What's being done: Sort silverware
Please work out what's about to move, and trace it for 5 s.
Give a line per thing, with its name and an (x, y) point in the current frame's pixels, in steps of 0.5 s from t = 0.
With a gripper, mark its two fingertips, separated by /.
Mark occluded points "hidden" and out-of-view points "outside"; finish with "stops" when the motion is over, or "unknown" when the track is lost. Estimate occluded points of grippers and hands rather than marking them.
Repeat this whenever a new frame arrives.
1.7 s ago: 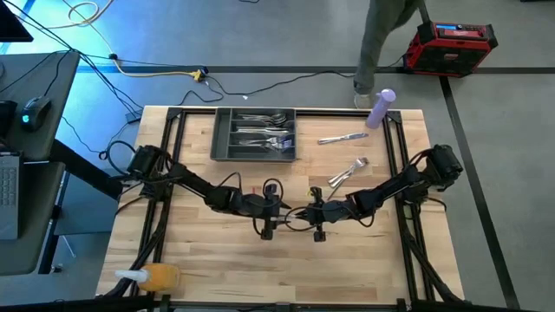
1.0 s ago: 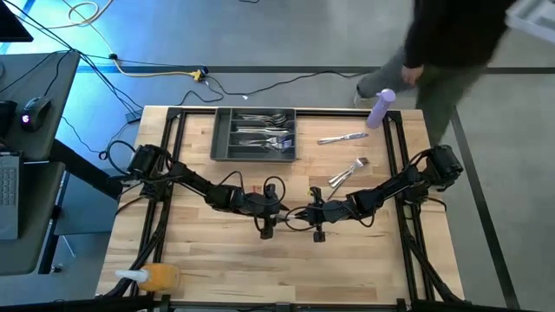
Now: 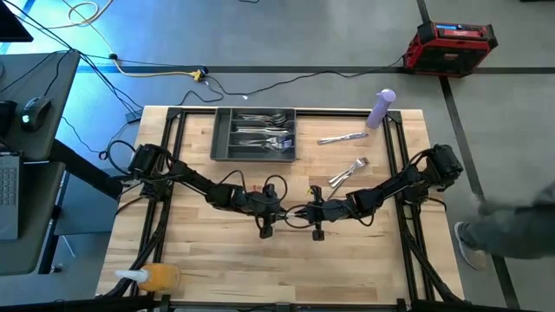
silver fork: (290, 215) (282, 208) (270, 169) (266, 144) stops
silver fork: (344, 180) (344, 180) (344, 180) (344, 180) (344, 180) (344, 180) (344, 180) (344, 180) (344, 180) (355, 182) (360, 184)
silver fork: (349, 171) (349, 171) (349, 171) (349, 171) (349, 171) (349, 171) (349, 171) (349, 171) (349, 171) (349, 159) (349, 153)
robot's left gripper: (288, 214)/(288, 216) (288, 214)/(288, 215) (275, 169)/(275, 169) (266, 133)/(266, 133) (261, 114)/(261, 114) (254, 133)/(254, 133) (260, 125)/(264, 131) (262, 181)/(264, 187) (263, 188)/(265, 194) (263, 189)/(265, 196) (269, 195)/(269, 203)
robot's right gripper: (295, 216)/(295, 216) (303, 211)/(303, 201) (323, 196)/(326, 185) (320, 199)/(323, 189) (321, 199)/(323, 189) (321, 200)/(323, 190) (324, 197)/(326, 188) (342, 183)/(342, 174) (357, 175)/(354, 167) (354, 172)/(354, 172) (332, 193)/(332, 193)

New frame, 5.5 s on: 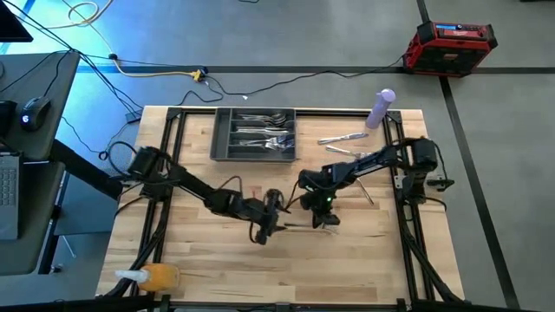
silver fork: (311, 228) (308, 224) (306, 219) (292, 198) (263, 151) (261, 142) stops
silver fork: (360, 184) (360, 184) (360, 184) (360, 184) (360, 184) (360, 184) (360, 184) (360, 184) (356, 187) (347, 196) (338, 205)
robot's left gripper: (291, 213)/(288, 226) (296, 219)/(293, 230) (293, 221)/(292, 224) (285, 220)/(285, 220) (258, 159)/(258, 159) (250, 147)/(250, 147) (252, 141)/(252, 141) (243, 138)/(246, 143) (248, 141)/(252, 148) (266, 185)/(268, 193) (265, 189)/(267, 197)
robot's right gripper: (314, 228)/(314, 228) (307, 228)/(307, 228) (304, 226)/(304, 226) (315, 224)/(313, 221) (320, 189)/(319, 184) (326, 193)/(326, 187) (326, 191)/(325, 186) (326, 189)/(326, 184) (359, 172)/(363, 169) (354, 187)/(359, 185) (328, 191)/(329, 186)

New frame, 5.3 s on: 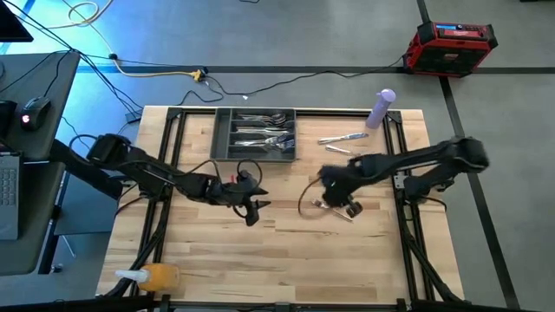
silver fork: (332, 211) (326, 208) (320, 206) hidden hidden hidden hidden (269, 144) (263, 144) stops
robot's left gripper: (268, 194)/(270, 202) (268, 200)/(269, 208) (267, 200)/(269, 209) (268, 201)/(270, 209) (268, 202)/(269, 211) (267, 202)/(269, 211) (254, 191)/(257, 200) (246, 180)/(251, 188) (247, 185)/(251, 193) (244, 190)/(249, 198) (248, 185)/(253, 194)
robot's right gripper: (331, 203)/(327, 198) (332, 207)/(327, 207) (317, 204)/(315, 203) (312, 205)/(308, 204) (313, 203)/(305, 204) (307, 204)/(307, 203) (296, 176)/(296, 176) (269, 143)/(269, 143) (264, 138)/(265, 133) (308, 155)/(308, 150) (340, 153)/(342, 148)

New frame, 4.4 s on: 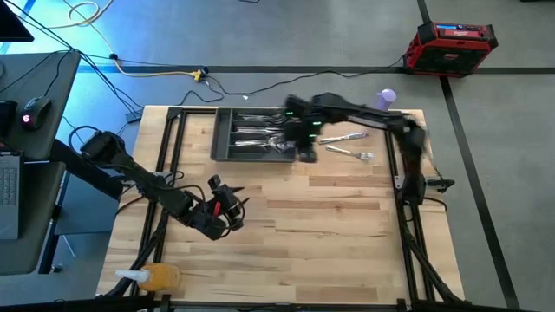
silver fork: (349, 153) (349, 153) (349, 153) (349, 150) (311, 147) (272, 142) (265, 142) stops
silver table knife: (343, 138) (343, 138) (343, 138) (343, 138) (343, 138) (343, 138) (343, 138) (343, 138) (330, 148) (315, 160) (302, 174)
robot's left gripper: (245, 189)/(249, 197) (246, 186)/(251, 195) (253, 186)/(257, 195) (253, 187)/(257, 196) (245, 182)/(249, 190) (237, 183)/(240, 189) (236, 193)/(239, 199) (235, 197)/(238, 204) (235, 196)/(238, 202) (235, 194)/(239, 200) (240, 196)/(244, 202)
robot's right gripper: (296, 152)/(295, 146) (338, 154)/(340, 149) (348, 156)/(350, 147) (347, 156)/(348, 153) (310, 151)/(310, 151) (263, 140)/(263, 140) (267, 142)/(267, 136) (313, 137)/(314, 132) (342, 135)/(342, 134) (326, 165)/(326, 165) (307, 194)/(307, 194)

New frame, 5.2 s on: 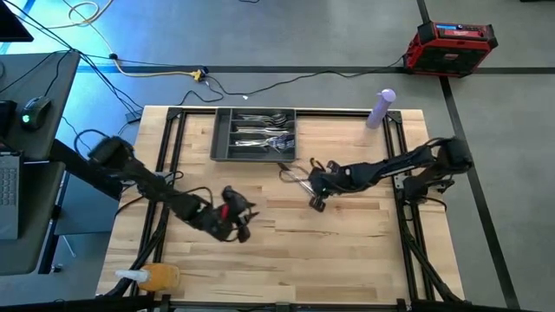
silver table knife: (297, 179) (290, 190) (289, 194) (289, 197) (288, 197) (277, 202) (278, 200) (278, 199) stops
robot's left gripper: (256, 205)/(259, 212) (272, 208)/(274, 214) (271, 200)/(273, 205) (272, 203)/(274, 209) (269, 205)/(271, 212) stops
robot's right gripper: (312, 188)/(312, 187) (302, 210)/(303, 205) (302, 212)/(304, 207) (291, 195)/(289, 187) (291, 201)/(284, 192) (289, 206)/(288, 200) (287, 205)/(287, 199) (288, 204)/(286, 199) (284, 202)/(284, 199) (284, 202)/(284, 202) (283, 199)/(283, 194)

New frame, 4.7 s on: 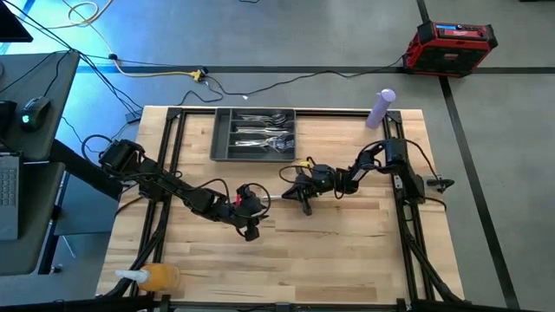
silver table knife: (277, 197) (277, 194) (278, 194) (277, 194) (275, 193) (279, 192) (281, 192) (282, 192) (281, 192) (277, 183) (267, 148)
robot's left gripper: (267, 209)/(268, 215) (267, 209)/(268, 215) (267, 209)/(268, 215) (267, 209)/(268, 216) (267, 209)/(268, 216) (273, 210)/(273, 217) (280, 190)/(279, 203) (279, 188)/(278, 199) (280, 192)/(280, 195) (276, 190)/(276, 192) (256, 142)/(256, 145)
robot's right gripper: (284, 199)/(284, 199) (284, 200)/(283, 192) (282, 200)/(282, 192) (287, 200)/(286, 192) (286, 197)/(286, 196) (289, 192)/(289, 191) (288, 194)/(288, 194) (288, 195)/(288, 194) (288, 195)/(288, 194) (288, 196)/(288, 188) (322, 173)/(322, 163)

